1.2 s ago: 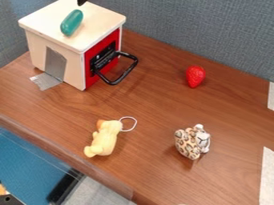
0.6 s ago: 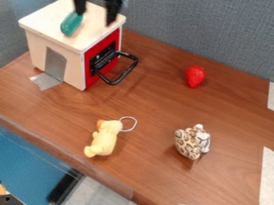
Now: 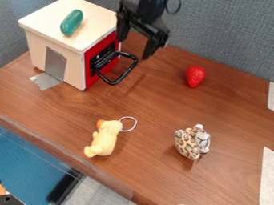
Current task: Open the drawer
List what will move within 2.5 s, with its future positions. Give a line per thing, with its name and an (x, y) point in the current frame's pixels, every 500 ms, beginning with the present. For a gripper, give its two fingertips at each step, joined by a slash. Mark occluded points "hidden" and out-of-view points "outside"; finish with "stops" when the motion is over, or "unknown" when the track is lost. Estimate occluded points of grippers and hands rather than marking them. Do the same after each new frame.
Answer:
red-fronted wooden drawer: (85, 52) (85, 52) (85, 52) (91, 55) (102, 60) (113, 64)
black robot gripper: (119, 41)/(144, 59) (113, 66)/(136, 85) (111, 81)/(127, 96) (119, 86)/(129, 97) (131, 93)/(140, 102) (144, 99)/(151, 106)

